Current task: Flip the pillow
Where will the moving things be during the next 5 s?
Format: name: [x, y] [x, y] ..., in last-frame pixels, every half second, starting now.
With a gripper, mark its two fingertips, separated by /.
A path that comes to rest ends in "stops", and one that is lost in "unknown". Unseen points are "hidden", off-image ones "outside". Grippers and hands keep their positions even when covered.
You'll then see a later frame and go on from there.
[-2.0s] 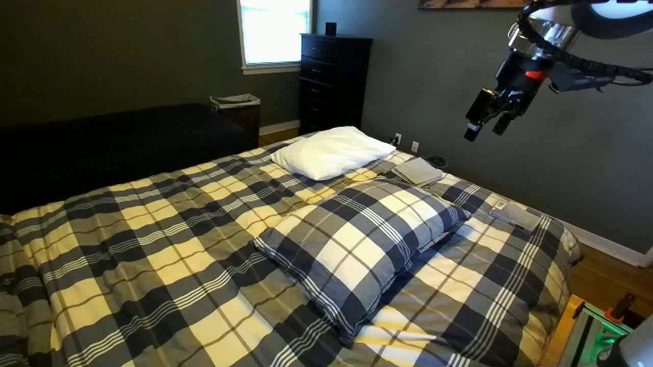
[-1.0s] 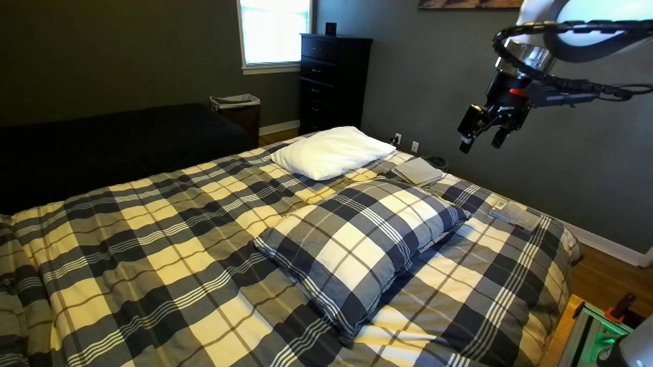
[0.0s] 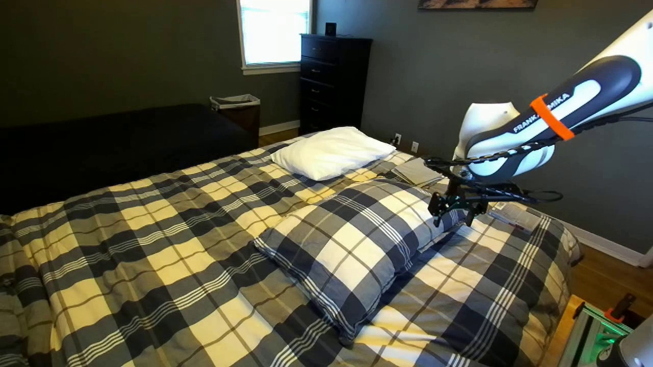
plaid pillow: [359, 247] [359, 247] [359, 247] [359, 247] [359, 247] [358, 247] [358, 247] [358, 247] [360, 246] [367, 245] [383, 244]
gripper: [466, 224]/[437, 225] [450, 241]/[423, 235] [432, 243]/[408, 234] [436, 246]/[411, 238] [437, 253]/[414, 244] [425, 259]/[406, 249] [412, 254]/[405, 250] [408, 250]/[407, 249] [421, 244]/[420, 244] [430, 229]/[429, 228] [454, 205]/[453, 205]

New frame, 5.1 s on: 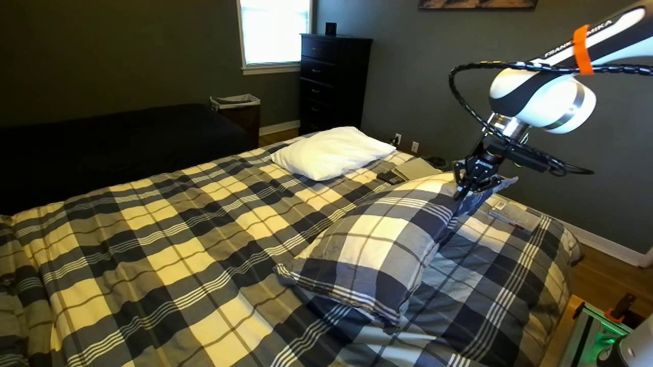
plaid pillow: [385, 244] [410, 240] [413, 244] [449, 237] [485, 231] [478, 229] [464, 226] [449, 225] [434, 224] [413, 229] [388, 238]
gripper: [459, 201]/[457, 200] [475, 179]/[474, 178] [479, 184]/[477, 183] [505, 176]/[503, 175] [518, 160]/[516, 159] [502, 167]/[500, 167] [487, 158]/[485, 158] [467, 161]/[466, 161] [443, 157]/[441, 156] [429, 155]/[423, 152] [439, 146]/[420, 138]

